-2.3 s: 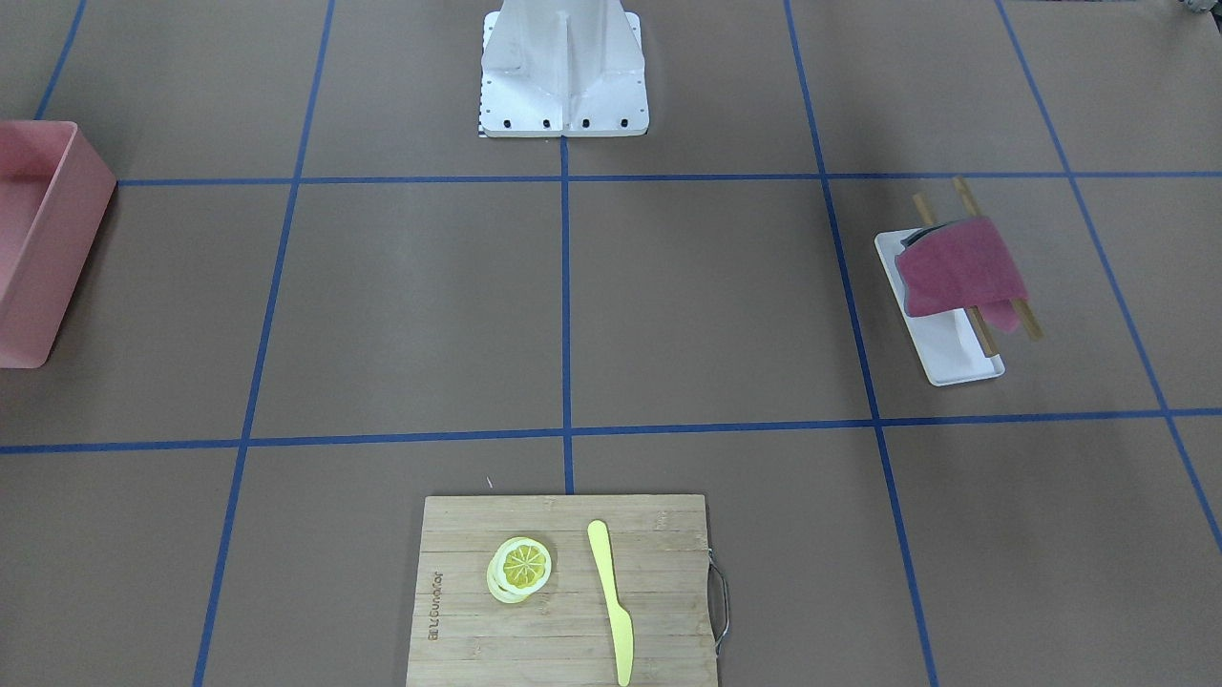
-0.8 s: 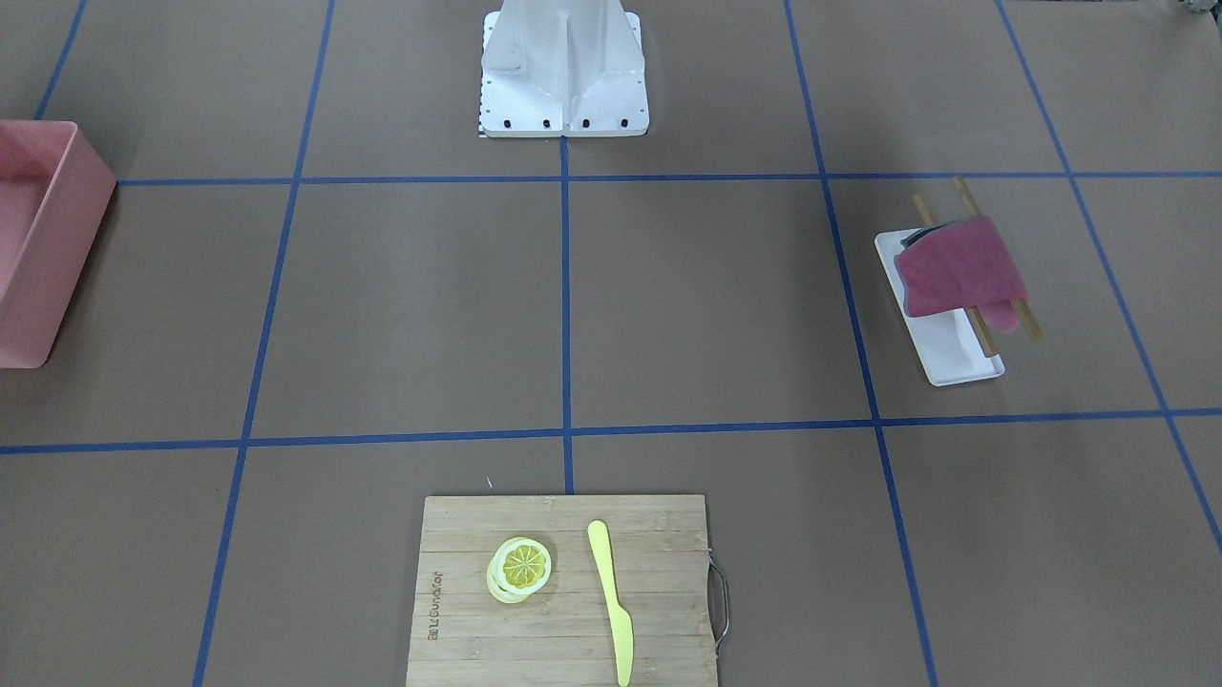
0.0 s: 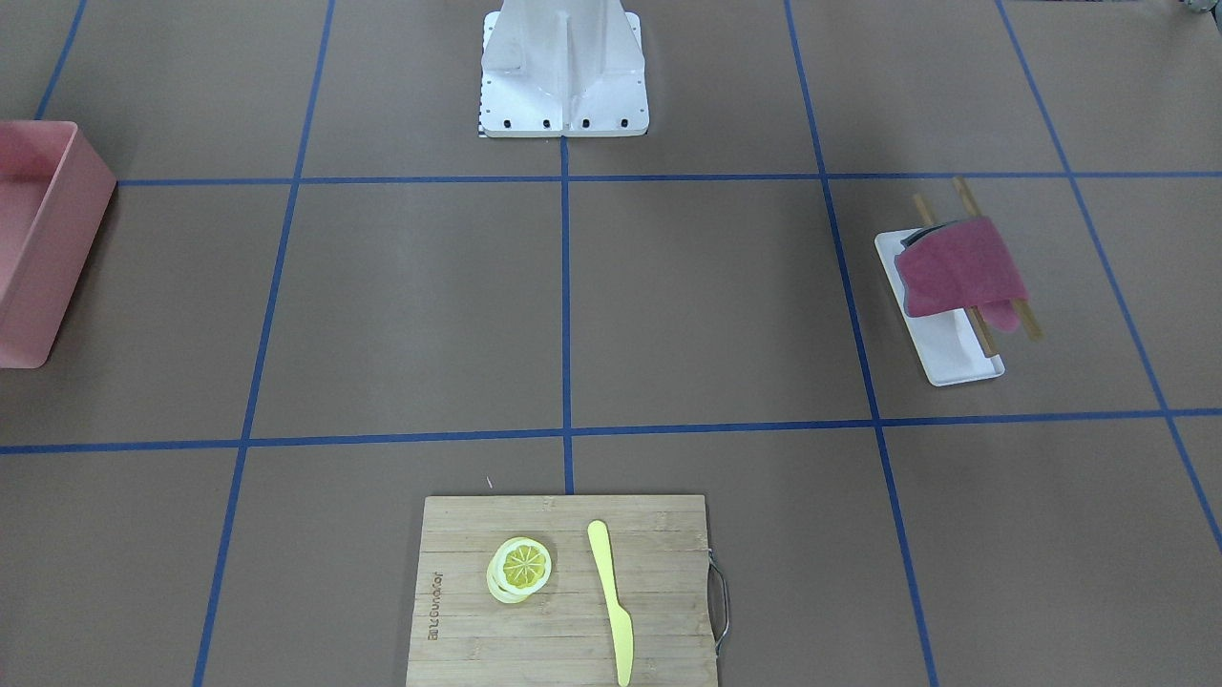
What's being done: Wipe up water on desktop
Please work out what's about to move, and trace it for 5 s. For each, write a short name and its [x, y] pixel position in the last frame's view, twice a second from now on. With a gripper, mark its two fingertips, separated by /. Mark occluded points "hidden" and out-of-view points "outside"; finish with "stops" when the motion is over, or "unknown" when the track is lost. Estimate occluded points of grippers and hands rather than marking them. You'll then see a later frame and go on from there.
robot's left gripper: outside outside outside/[1195, 228] [1166, 256]/[1098, 246] [1104, 256]/[1042, 254] [1050, 258]/[990, 259] [1027, 262]/[987, 264] [1022, 263]/[988, 264] stops

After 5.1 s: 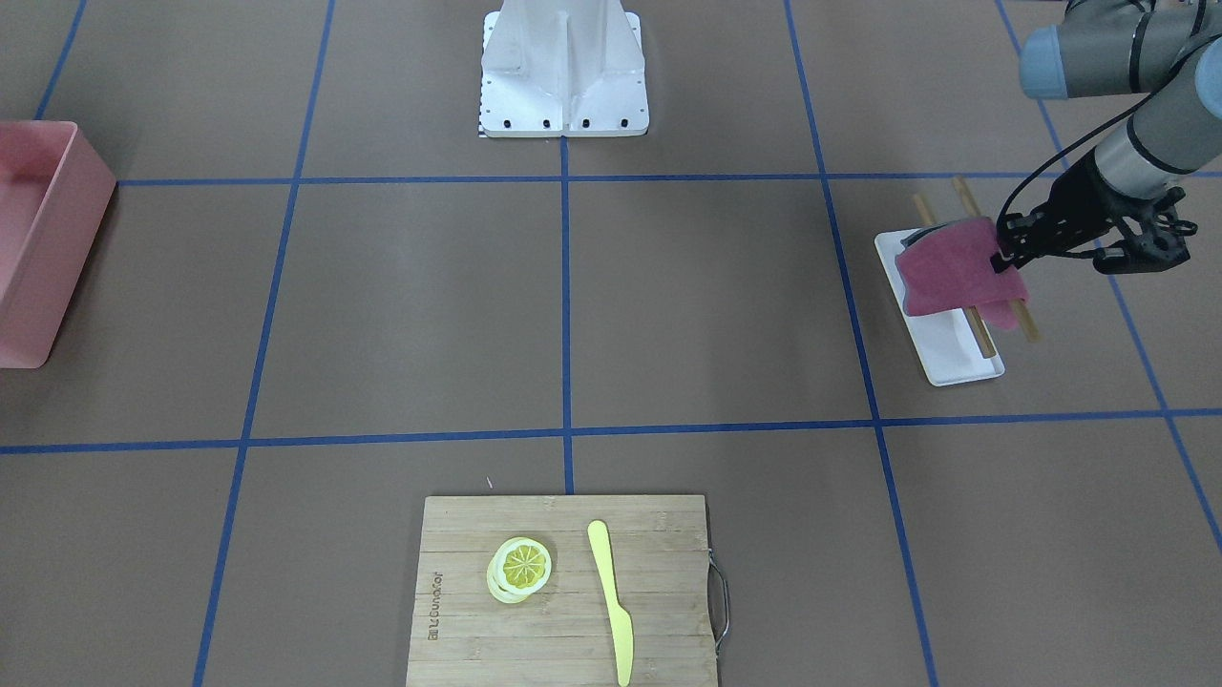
pink cloth: [960, 269] [957, 264] [888, 257] [810, 249] [711, 251] [600, 259] [490, 267] [462, 263] [458, 255] stops
robot's left gripper: [1011, 266]/[987, 267] [995, 262]/[994, 262] [977, 240]/[974, 240] [857, 227]/[854, 227] [654, 230]/[652, 230] [523, 247]/[521, 248] [471, 248]/[469, 249] [466, 246]/[463, 247] [459, 233]/[457, 234] stops
robot's right gripper: outside outside outside outside [200, 237]/[125, 274] [354, 181]/[281, 226] [435, 168]/[363, 215] [472, 168]/[403, 216] [473, 178]/[406, 223] [468, 190]/[421, 221] [448, 202]/[445, 204]

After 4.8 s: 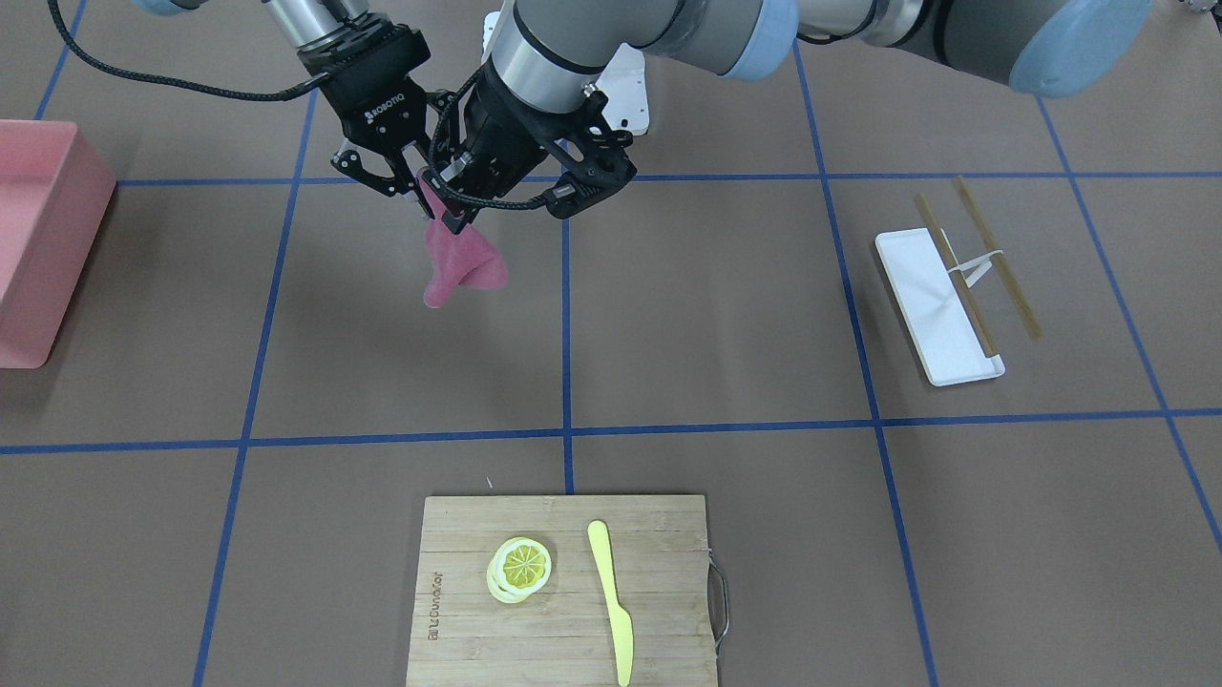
pink cloth: [460, 250] [471, 246] [483, 242] [476, 249] [411, 269] [305, 287] [352, 282] [398, 276] [386, 274] [334, 269] [442, 248]
robot's left gripper: [453, 225]/[451, 226] [456, 224]/[452, 226] [579, 237]/[523, 258] [697, 267]/[646, 294] [753, 282]/[701, 307] [894, 298]/[842, 316] [1005, 311]/[949, 322] [1080, 314]/[1019, 320] [1137, 305]/[1072, 307] stops
robot's right gripper: [452, 203]/[440, 211] [445, 200]/[441, 202] [459, 197]/[457, 199] [502, 212]/[499, 212] [405, 238]/[402, 239] [274, 255]/[271, 256] [409, 238]/[407, 238] [511, 228]/[508, 228] [356, 239]/[353, 240] [326, 235]/[323, 235] [465, 212]/[462, 212]

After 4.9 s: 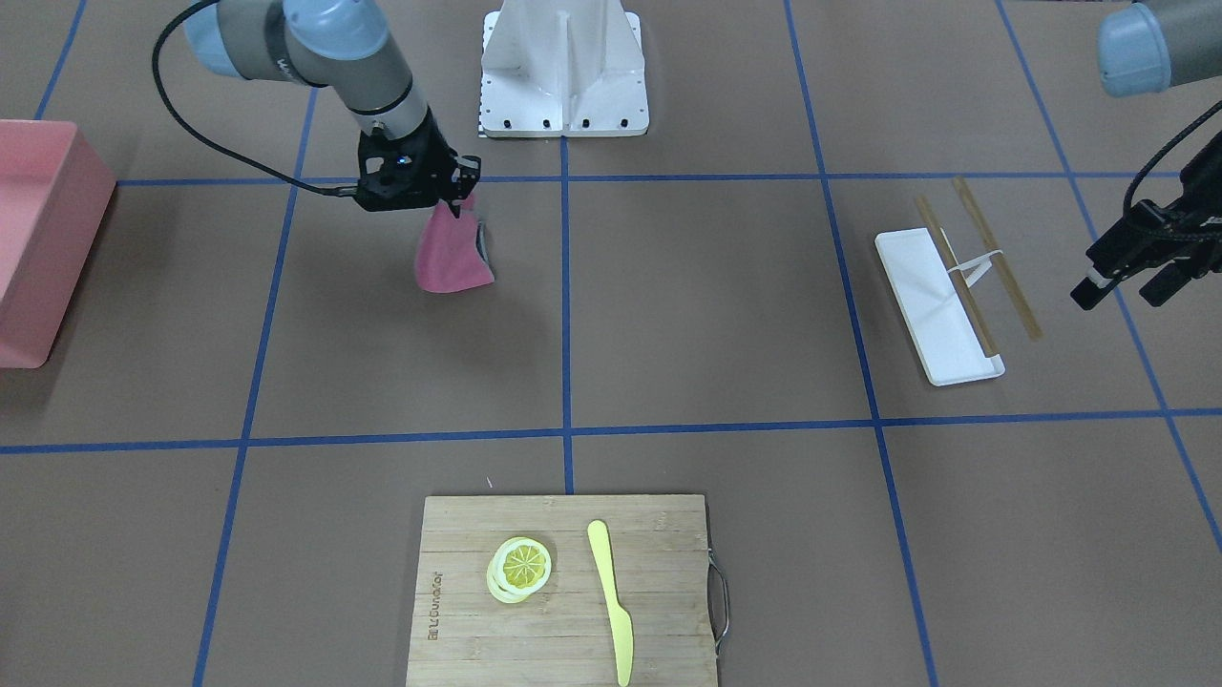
pink cloth: [453, 248] [361, 248] [236, 241] [33, 216] [9, 220] [7, 228] stops
robot's left gripper: [1144, 303]/[1080, 305] [1146, 296]/[1081, 298] [1176, 290]/[1108, 290] [1185, 284]/[1117, 284] [1184, 282]/[1116, 282] [1183, 281]/[1115, 280] [1201, 278]/[1127, 271] outside/[1161, 244] outside/[1169, 221] outside/[1197, 206] outside/[1220, 199]
robot's right gripper: [453, 212]/[451, 212] [425, 215]/[422, 215] [249, 211]/[246, 212] [6, 180]/[3, 180] outside outside outside outside outside stops

